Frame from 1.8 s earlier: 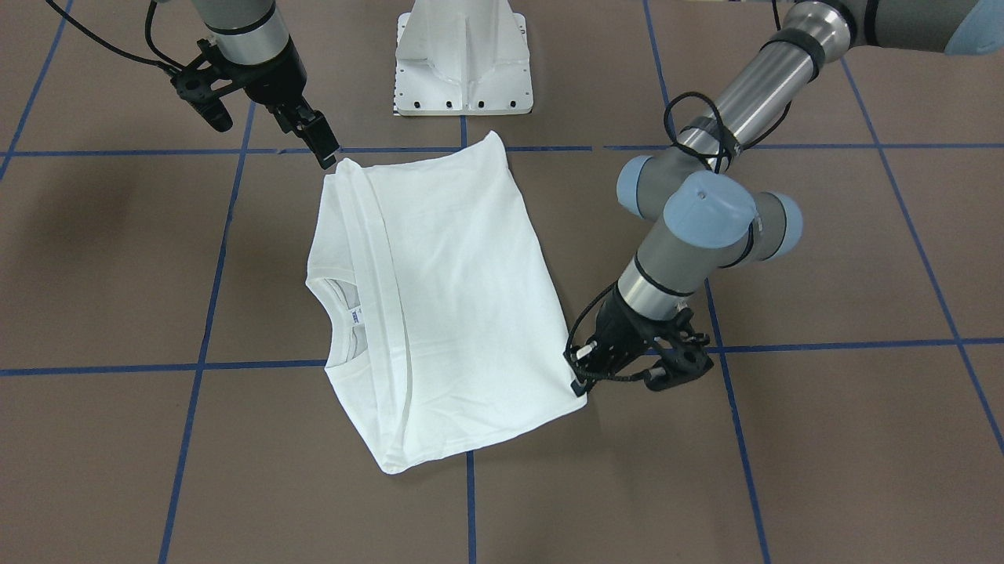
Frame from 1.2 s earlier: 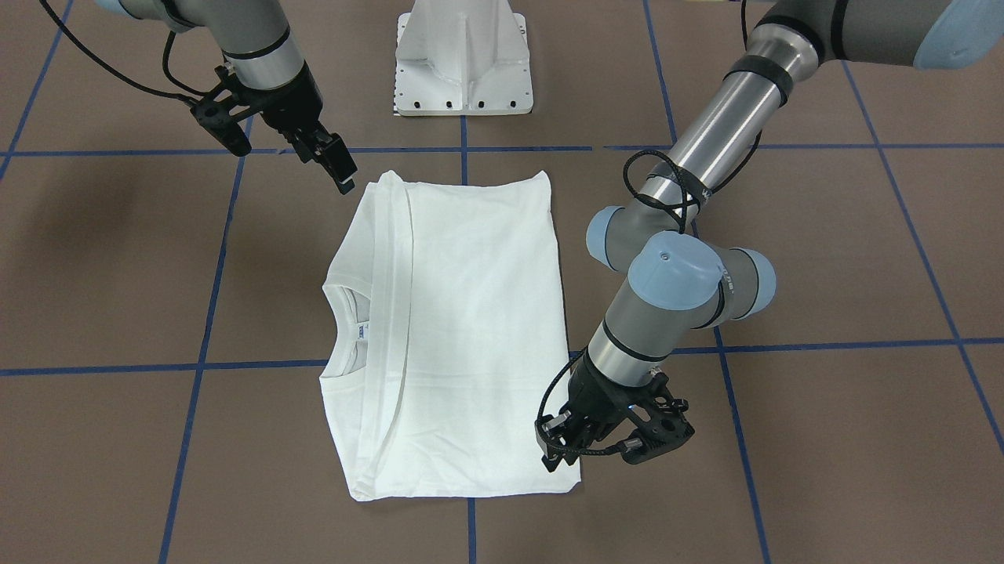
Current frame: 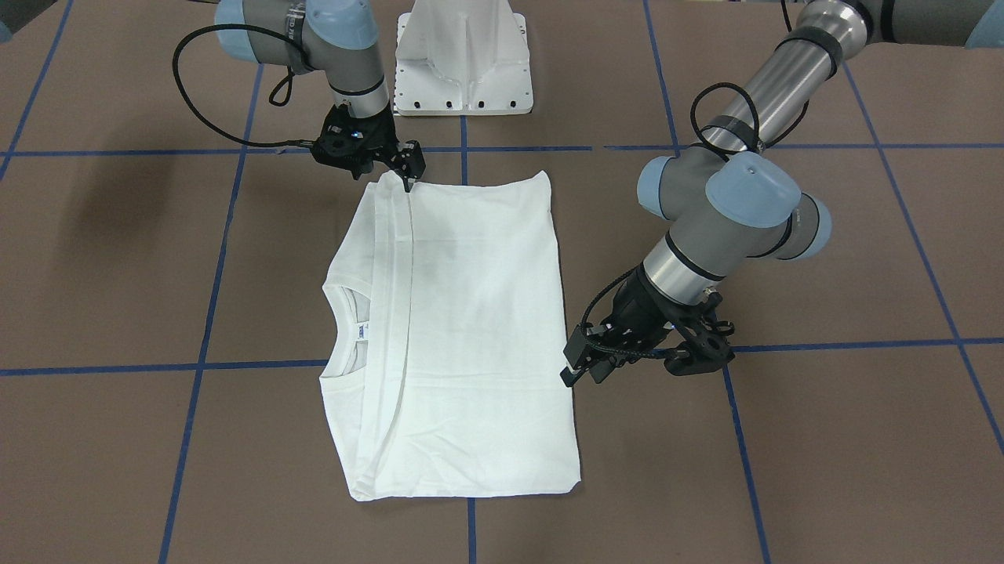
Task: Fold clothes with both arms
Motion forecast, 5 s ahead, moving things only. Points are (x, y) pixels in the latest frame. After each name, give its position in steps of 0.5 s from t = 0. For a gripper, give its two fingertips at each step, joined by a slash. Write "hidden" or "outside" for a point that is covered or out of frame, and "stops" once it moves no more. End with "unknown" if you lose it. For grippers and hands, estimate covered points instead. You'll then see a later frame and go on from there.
robot's right gripper: (408, 191)/(361, 180) (403, 197)/(355, 186) (382, 200)/(334, 189) (360, 187)/(310, 176) (386, 190)/(346, 171) (387, 207)/(357, 182) (388, 212)/(361, 187) (386, 209)/(364, 188) (385, 207)/(366, 189) (383, 199)/(373, 190) (380, 194)/(378, 192)

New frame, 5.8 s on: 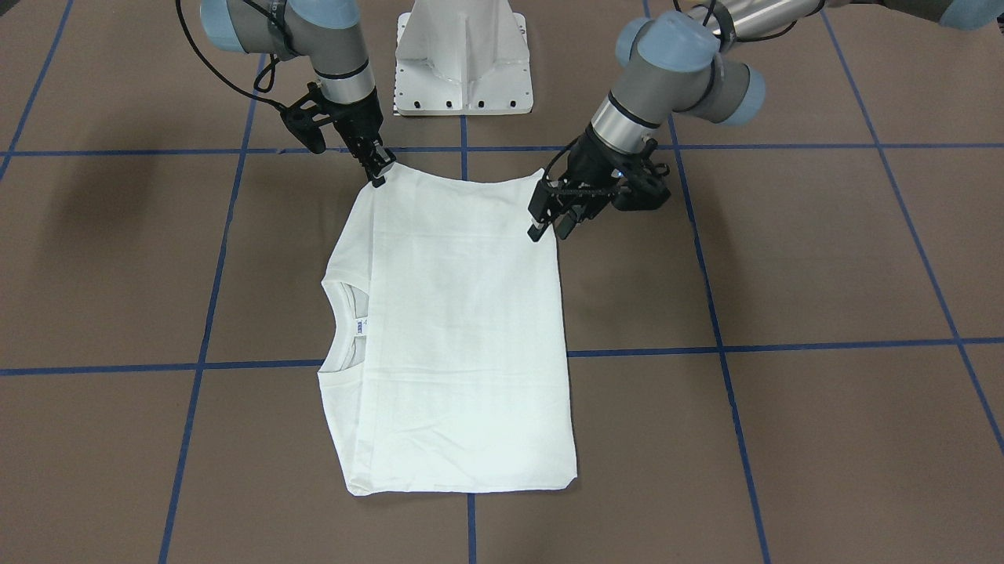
white T-shirt: (453, 335) (453, 335) (453, 335) (453, 335) (454, 330) (455, 300) (456, 269) (453, 270) (449, 273) (446, 276) (448, 291)
robot's left gripper: (557, 237)/(531, 239) (551, 188)/(527, 192) (551, 184)/(527, 188) (550, 184)/(528, 188) (540, 183)/(536, 184) (538, 162)/(537, 162) (534, 107)/(533, 107) (524, 88)/(523, 88) (513, 93)/(512, 93) (522, 187)/(521, 187) (543, 269)/(542, 269)
robot's right gripper: (379, 187)/(376, 184) (378, 186)/(376, 184) (379, 186)/(377, 183) (380, 185)/(378, 183) (381, 184)/(378, 182) (379, 175)/(376, 173) (366, 131)/(363, 129) (374, 98)/(371, 96) (355, 119)/(353, 117) (350, 201)/(347, 198) (366, 275)/(363, 272)

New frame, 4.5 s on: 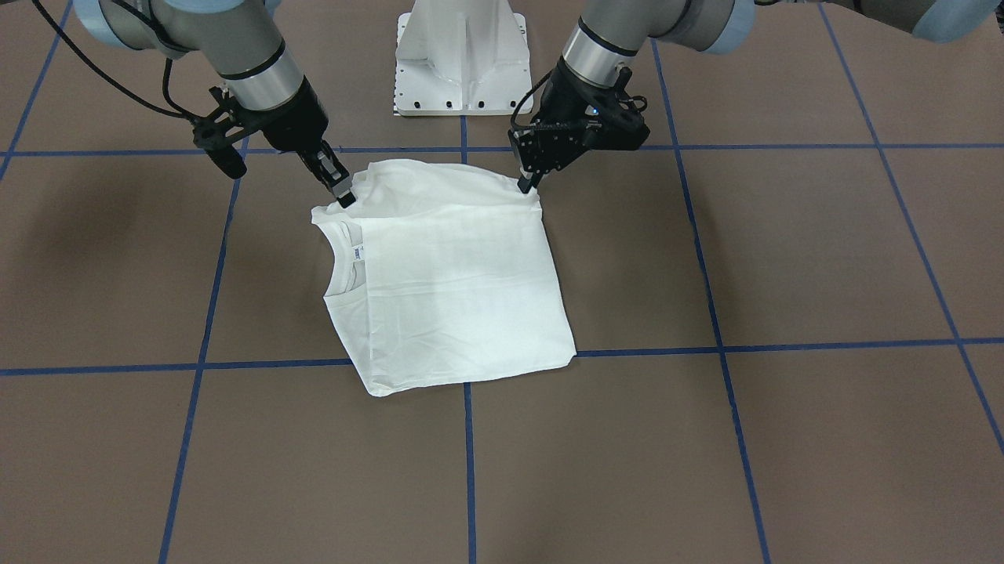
white T-shirt: (445, 276) (448, 292) (450, 304) (450, 310) stops
robot's left gripper: (523, 192)/(522, 192) (544, 272)/(543, 272) (559, 299)/(558, 299) (596, 347)/(576, 351) (636, 371)/(613, 372) (739, 366)/(714, 361) (924, 348)/(893, 339) outside outside outside outside
robot's right gripper: (350, 205)/(347, 202) (367, 278)/(364, 275) (381, 324)/(377, 321) (371, 392)/(344, 368) (309, 424)/(262, 388) (148, 407)/(92, 387) outside outside outside outside outside

